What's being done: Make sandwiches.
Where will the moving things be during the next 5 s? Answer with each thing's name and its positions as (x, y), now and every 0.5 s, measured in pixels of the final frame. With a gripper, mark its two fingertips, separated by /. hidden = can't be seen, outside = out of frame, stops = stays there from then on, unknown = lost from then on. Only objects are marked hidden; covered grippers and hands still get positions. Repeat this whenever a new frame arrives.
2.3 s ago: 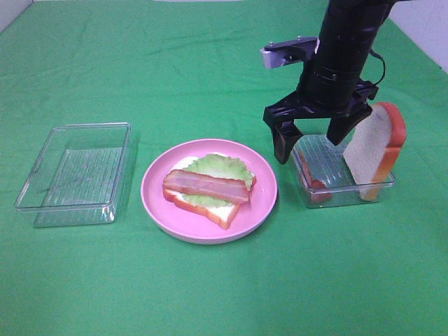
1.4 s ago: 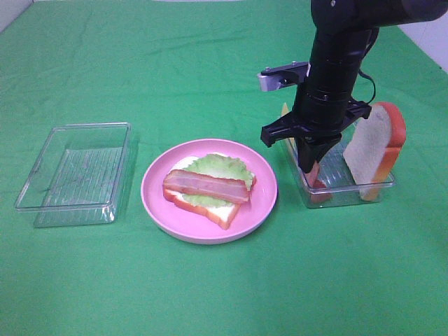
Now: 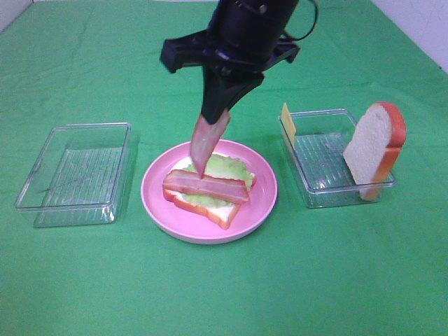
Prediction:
bacon strip: (209, 140) (174, 179) (206, 177) (206, 178) (210, 179) stops
yellow cheese slice: (288, 129) (288, 129) (288, 129) (288, 129) (288, 129) (288, 129) (288, 129) (288, 129) (290, 126) (298, 106) (286, 92)
black robot gripper: (210, 123)/(218, 116) (177, 166)/(184, 158) (224, 162)/(230, 154) (212, 157)/(226, 146) (204, 132)/(253, 105) (248, 95)/(301, 61) (268, 108)/(322, 87) (266, 128)/(317, 111) (272, 136)/(310, 124) (294, 111)/(311, 102) (289, 93)/(295, 86)

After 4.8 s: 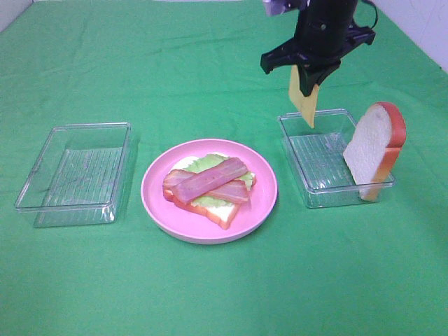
yellow cheese slice: (303, 94) (259, 92) (186, 148) (190, 171) (207, 172) (212, 175) stops
white bread slice: (374, 149) (374, 149) (374, 149) (374, 149) (374, 149) (374, 149) (374, 149) (374, 149) (374, 149) (374, 147) (373, 138)
black robot gripper: (307, 96)/(312, 89) (261, 94)/(267, 86) (188, 153)/(195, 145) (199, 172)/(205, 164) (211, 173)/(230, 159) (212, 173)/(250, 146) (254, 129)/(309, 98) (339, 52)/(407, 32) (360, 88)/(428, 77) (350, 133)/(408, 124) (362, 125)/(399, 115)

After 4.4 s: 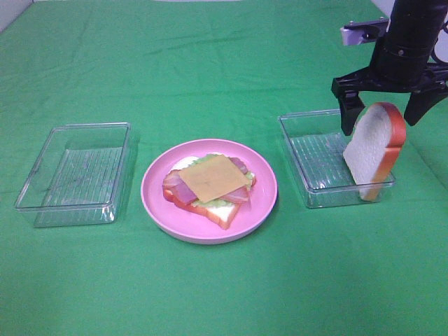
white bread slice: (374, 149) (373, 140) (363, 130) (291, 119) (226, 113) (211, 140) (196, 167) (217, 171) (219, 176) stops
black robot gripper: (347, 135)/(410, 125) (360, 126)/(401, 117) (361, 118)/(384, 108) (290, 107)/(314, 96) (227, 101)/(251, 88) (213, 127)/(236, 115) (198, 154)/(221, 142) (217, 152)/(265, 133) (237, 88)/(292, 66) (262, 21)/(329, 1) outside

